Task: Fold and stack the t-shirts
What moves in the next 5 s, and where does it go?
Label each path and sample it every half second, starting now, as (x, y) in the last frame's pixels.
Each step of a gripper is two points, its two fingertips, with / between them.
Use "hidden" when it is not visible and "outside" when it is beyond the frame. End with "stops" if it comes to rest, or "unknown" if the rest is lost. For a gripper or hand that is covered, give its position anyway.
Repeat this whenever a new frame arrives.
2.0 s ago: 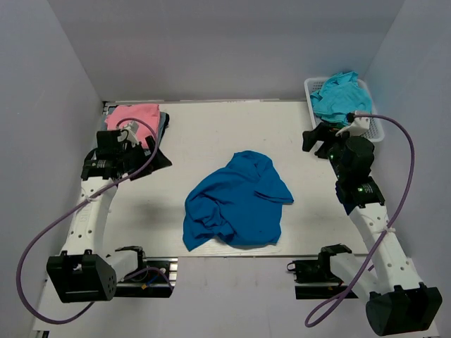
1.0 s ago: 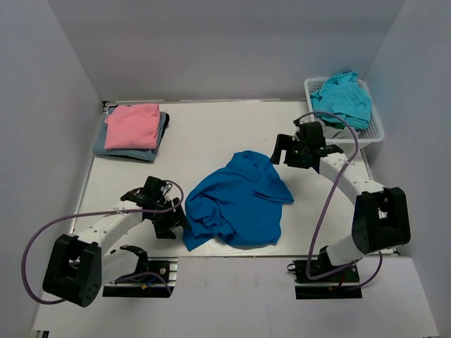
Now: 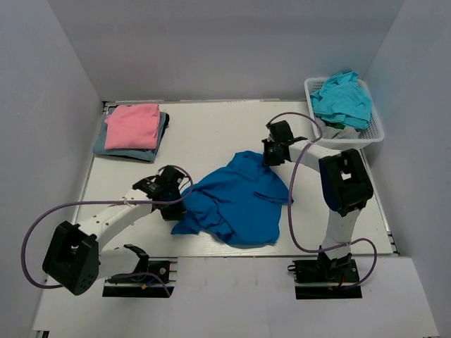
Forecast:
blue t-shirt: (237, 201) (231, 156) (232, 111) (246, 144) (237, 190) (248, 202) (248, 202) (248, 202) (236, 196) stops
robot's left gripper: (182, 218)/(182, 218) (157, 148)/(157, 148) (104, 101)/(104, 101) (62, 107)/(62, 107) (159, 96)/(159, 96) (170, 158)/(191, 152) (194, 191)/(215, 184) (197, 229)/(218, 223) (180, 191)/(200, 183) (187, 148)/(207, 144) (177, 147)/(199, 140)
robot's right gripper: (265, 164)/(265, 164) (296, 103)/(296, 103) (359, 67)/(359, 67) (433, 79)/(433, 79) (326, 89)/(326, 89) (281, 134)/(302, 135) (270, 163)/(291, 164) (270, 173)/(289, 177) (265, 203)/(284, 208) (243, 232)/(262, 229) (254, 176)/(276, 173)

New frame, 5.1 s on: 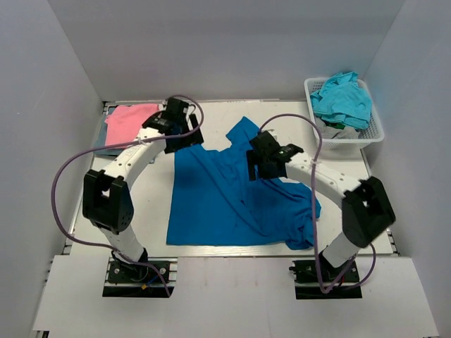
blue t-shirt: (235, 195) (234, 195) (234, 194) (236, 191) (240, 186) (240, 186) (240, 183) (237, 172) (235, 166) stops
robot's left gripper: (178, 150)/(200, 143) (187, 187)/(208, 182) (179, 192)/(200, 185) (175, 193)/(196, 188) (176, 183)/(198, 179) (182, 151)/(204, 146) (171, 155)/(191, 149) (172, 132)/(191, 126) (172, 126)/(192, 122) (151, 197)/(171, 185) (147, 224)/(165, 208)
robot's right gripper: (255, 177)/(277, 174) (261, 171)/(268, 171) (266, 168)/(266, 168) (292, 148)/(292, 148) (288, 148)/(309, 149) (278, 162)/(298, 164) (260, 141)/(278, 141) (260, 128)/(277, 131) (263, 120)/(283, 123) (282, 205)/(303, 209) (294, 213)/(299, 215)

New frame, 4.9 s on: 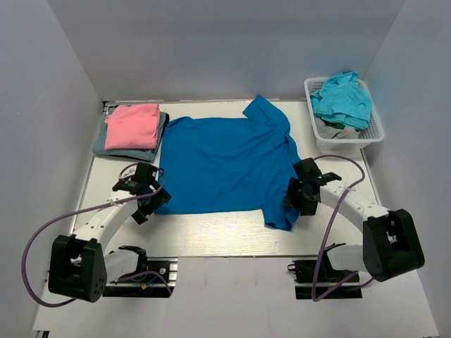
blue t-shirt: (234, 165) (235, 166) (236, 169) (232, 173) (231, 174) stops
robot's left gripper: (147, 219)/(165, 203) (148, 224)/(160, 211) (156, 212)/(157, 211) (151, 223)/(151, 223) (141, 209)/(157, 190) (160, 178)/(178, 165) (164, 174)/(182, 163) (161, 180)/(179, 168) (161, 178)/(180, 167) (172, 140)/(190, 130) (175, 146)/(193, 139)
robot's right gripper: (285, 208)/(301, 213) (304, 221)/(304, 221) (301, 227)/(309, 233) (290, 209)/(311, 221) (286, 159)/(308, 166) (271, 139)/(289, 144) (276, 136)/(293, 145) (282, 139)/(298, 148) (282, 137)/(300, 144) (273, 132)/(292, 135) (267, 127)/(285, 129)

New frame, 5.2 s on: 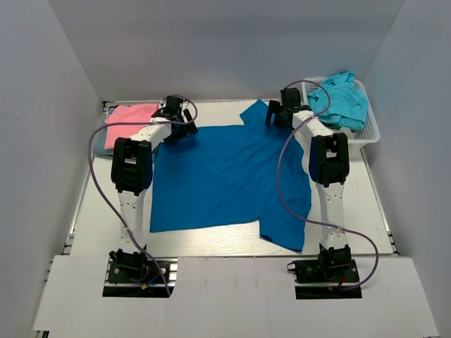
blue t-shirt: (231, 177) (230, 168) (230, 168) (230, 168) (230, 168) (230, 168) (231, 168) (231, 165) (231, 159) (231, 151) (231, 149)
robot's left gripper: (176, 142)/(194, 134) (178, 131)/(196, 124) (160, 146)/(180, 135) (142, 218)/(159, 202) (150, 207)/(153, 204) (153, 206)/(153, 206) (155, 210)/(156, 209) (157, 202)/(158, 202) (156, 188)/(157, 188) (154, 176)/(154, 176) (145, 182)/(159, 166)
robot's right gripper: (268, 125)/(286, 128) (274, 120)/(291, 124) (265, 133)/(286, 136) (280, 207)/(301, 213) (281, 217)/(303, 223) (278, 232)/(301, 237) (283, 241)/(283, 241) (277, 207)/(277, 207) (285, 167)/(285, 167) (285, 147)/(285, 147) (278, 135)/(294, 138)

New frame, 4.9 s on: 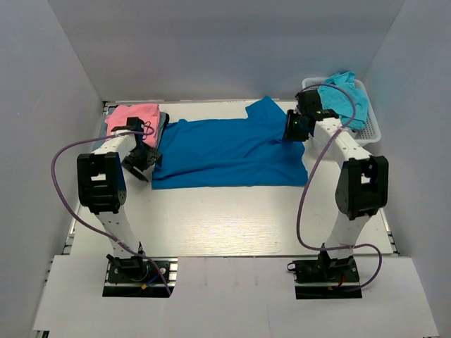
blue t-shirt: (231, 149) (231, 149) (231, 149) (237, 170) (236, 193) (236, 195) (236, 195) (236, 195) (236, 195) (236, 194) (237, 186)
robot's left gripper: (147, 181)/(159, 167) (143, 169)/(159, 152) (166, 175)/(181, 161) (168, 197)/(185, 184) (158, 202)/(176, 187) (147, 177)/(166, 165) (152, 169)/(169, 160) (161, 163)/(161, 163) (162, 163)/(162, 163) (162, 159)/(162, 159) (162, 153)/(162, 153)
robot's right gripper: (284, 138)/(290, 139) (274, 141)/(293, 144) (269, 163)/(287, 168) (277, 186)/(296, 193) (289, 196)/(309, 205) (289, 149)/(310, 154) (284, 139)/(304, 143) (271, 133)/(291, 134) (267, 137)/(279, 137) (278, 130)/(278, 130) (284, 127)/(284, 127)

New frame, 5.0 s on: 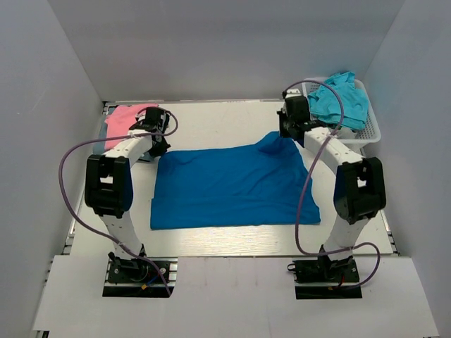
blue t-shirt: (237, 185) (236, 190) (237, 198) (237, 200) (237, 200) (236, 200) (235, 201) stops
robot's left gripper: (162, 154)/(162, 154) (159, 166)/(159, 166) (158, 175)/(158, 175) (137, 207)/(155, 190) (152, 187)/(170, 171) (162, 205)/(179, 191) (157, 207)/(174, 193) (154, 209)/(172, 195) (153, 211)/(171, 197) (150, 182)/(171, 170) (159, 210)/(178, 199)
robot's right gripper: (284, 130)/(284, 130) (294, 149)/(294, 149) (305, 170)/(305, 170) (291, 197)/(313, 201) (275, 189)/(295, 192) (263, 194)/(281, 192) (258, 220)/(274, 216) (265, 204)/(285, 203) (273, 214)/(294, 219) (272, 192)/(294, 198) (274, 208)/(294, 215)

